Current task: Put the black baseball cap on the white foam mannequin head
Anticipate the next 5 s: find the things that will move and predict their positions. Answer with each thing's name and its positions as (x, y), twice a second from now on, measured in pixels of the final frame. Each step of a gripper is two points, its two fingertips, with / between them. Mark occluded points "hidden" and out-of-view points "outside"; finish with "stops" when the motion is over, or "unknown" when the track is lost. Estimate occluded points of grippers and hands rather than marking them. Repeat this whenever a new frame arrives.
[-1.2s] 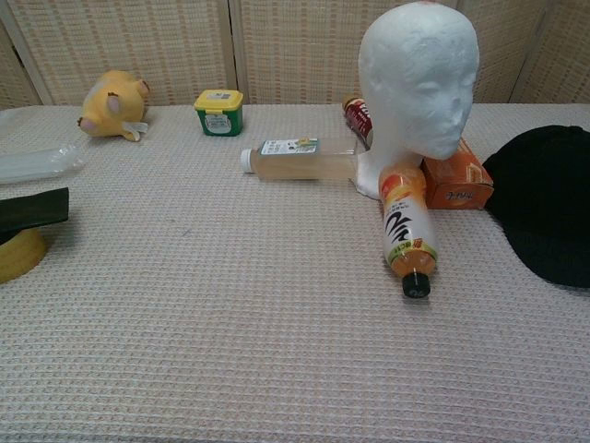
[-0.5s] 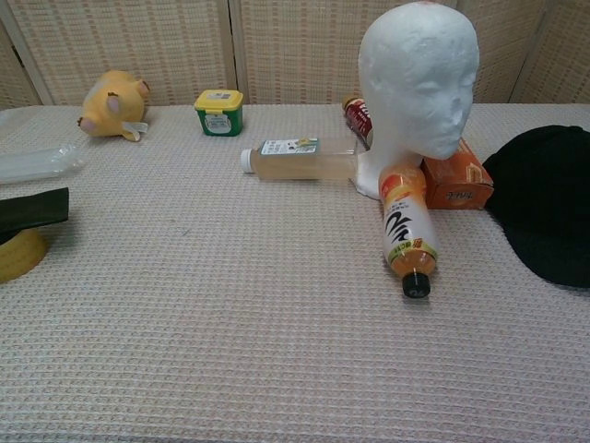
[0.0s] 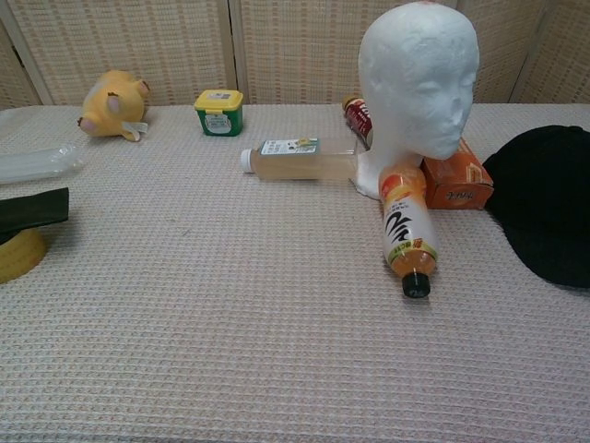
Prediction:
black baseball cap: (560, 203) (560, 203) (560, 203) (560, 203) (560, 197) (560, 184) (564, 157) (573, 128) (560, 91) (502, 31) (431, 9)

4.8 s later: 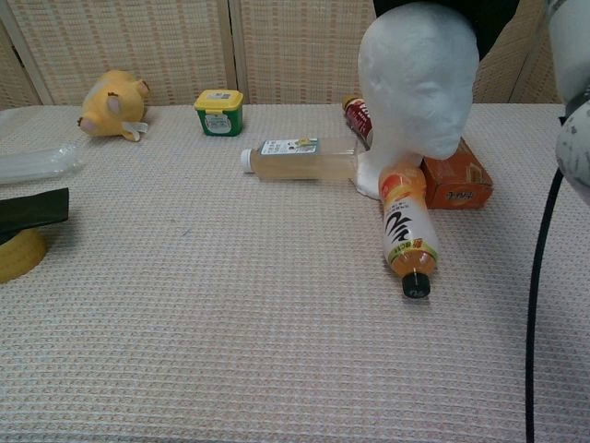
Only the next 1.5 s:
black baseball cap: (447, 2) (406, 18) (422, 49) (424, 48)
robot gripper: outside (389, 11)/(393, 3) (411, 50)/(423, 24) (442, 63)/(482, 9)

